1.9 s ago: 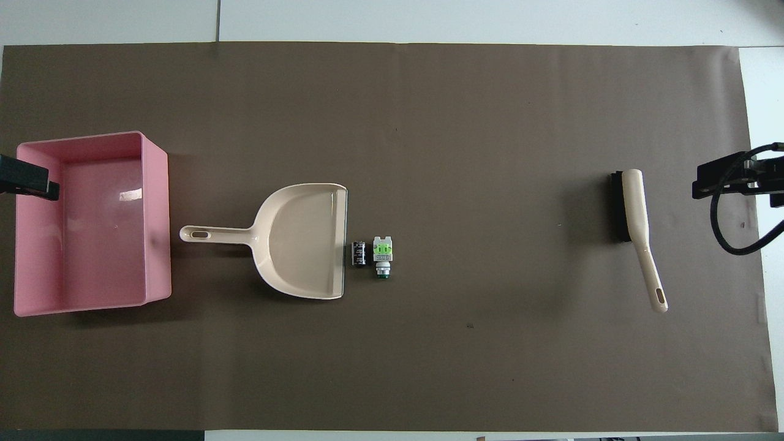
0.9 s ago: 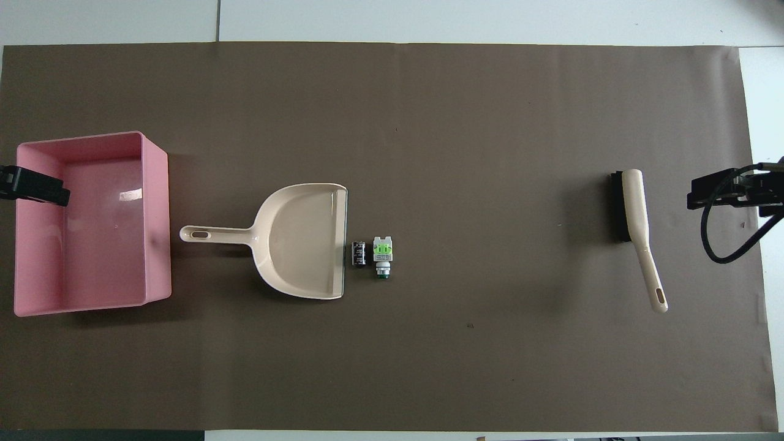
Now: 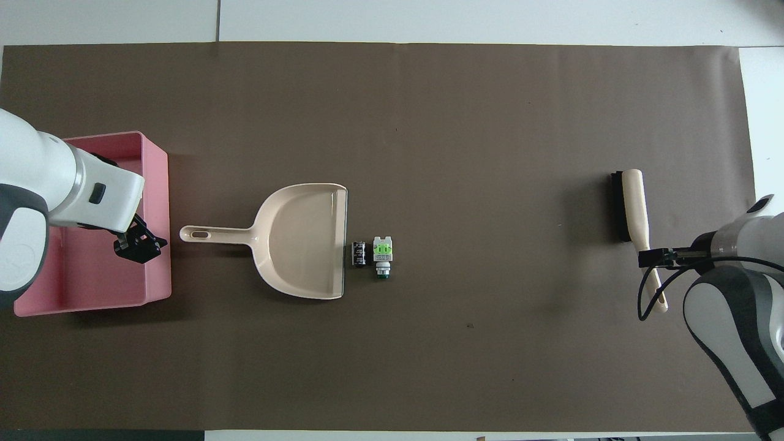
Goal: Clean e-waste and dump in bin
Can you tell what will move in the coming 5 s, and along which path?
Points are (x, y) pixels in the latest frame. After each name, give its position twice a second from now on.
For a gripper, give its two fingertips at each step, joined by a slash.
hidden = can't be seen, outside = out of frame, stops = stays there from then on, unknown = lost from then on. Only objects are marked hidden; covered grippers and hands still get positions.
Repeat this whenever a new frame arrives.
beige dustpan: (284, 240) (284, 240) (284, 240) (284, 240) (285, 238) (287, 234) (290, 238) (291, 248) (293, 254) stops
beige hand brush: (638, 233) (638, 233) (638, 233) (639, 233) (617, 220) (546, 230) (471, 268) (432, 286) (388, 291) (341, 293) (337, 290)
small black component: (359, 254) (359, 254) (359, 254) (359, 254) (359, 254) (363, 253) (362, 252) (359, 252) (345, 254) (301, 258) (288, 257)
green and white push-button switch: (382, 256) (382, 256) (382, 256) (382, 256) (382, 256) (382, 256) (382, 256) (382, 256) (364, 257) (325, 261) (315, 260)
robot's left gripper: (156, 240)/(132, 192) (199, 244)/(189, 199) (227, 256)/(220, 213) (238, 262)/(233, 222) (244, 257)/(239, 223) (245, 244)/(243, 228) (241, 245)/(240, 229) (244, 254)/(244, 238) stops
robot's right gripper: (692, 262)/(643, 260) (679, 270)/(633, 269) (671, 271)/(634, 271) (650, 271)/(638, 270) (643, 262)/(630, 262) (547, 265)/(533, 264) (479, 305)/(465, 304) (443, 323)/(430, 322) (401, 328)/(388, 329) (344, 332)/(332, 333) (343, 330)/(330, 330)

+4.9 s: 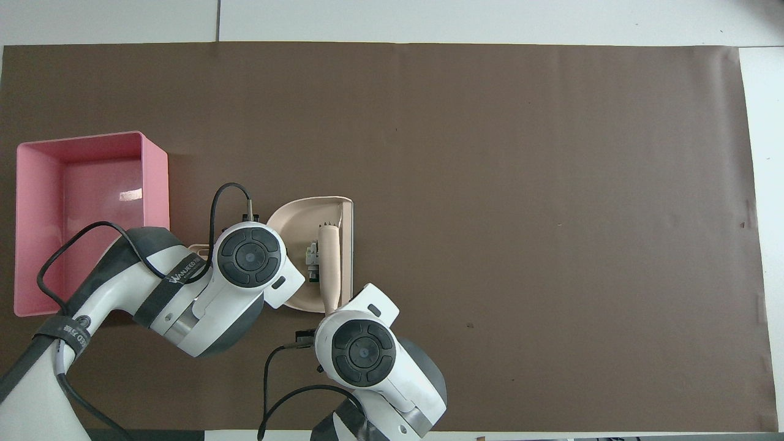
beige dustpan: (293, 255) (289, 252) (281, 248) (209, 222) (76, 199) (19, 205) (32, 198) (44, 194) (36, 195) (71, 200) (192, 223)
beige hand brush: (331, 292) (366, 283) (522, 239) (636, 223) (639, 222) (638, 228) stops
small black component: (290, 257) (280, 256) (270, 254) (199, 231) (73, 212) hidden hidden (140, 198) (140, 200) hidden hidden
green and white push-button switch: (315, 261) (314, 258) (305, 255) (236, 229) (109, 208) (39, 213) hidden hidden hidden hidden hidden
robot's left gripper: (248, 258)/(248, 242) (246, 256)/(247, 240) (242, 254)/(242, 238) (158, 230)/(158, 212) (24, 212)/(23, 192) outside outside outside outside outside (134, 225)/(137, 206)
robot's right gripper: (341, 330)/(329, 331) (373, 329)/(359, 330) (528, 286)/(513, 286) (656, 266)/(641, 267) (653, 260)/(640, 260) (655, 267)/(643, 268) (651, 266)/(639, 267) (650, 268)/(637, 268) (660, 266)/(629, 267) (649, 232)/(600, 234) (714, 205)/(652, 205)

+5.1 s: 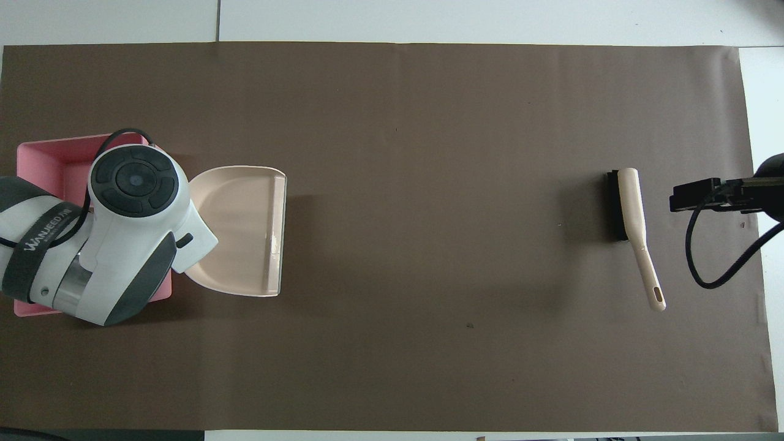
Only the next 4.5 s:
beige dustpan: (218, 228) (262, 239) (275, 243) stops
robot's left gripper: (156, 229)/(158, 211) (211, 238)/(213, 222) (229, 242)/(231, 226) (231, 245)/(233, 218) (203, 265)/(181, 221) (185, 261)/(136, 248) (105, 215)/(45, 215) (43, 198)/outside (21, 201)/outside (24, 202)/outside
robot's right gripper: (743, 204)/(676, 203) outside/(732, 186) outside/(732, 194) outside/(727, 194) outside/(724, 194) outside/(721, 193) outside/(715, 188) stops

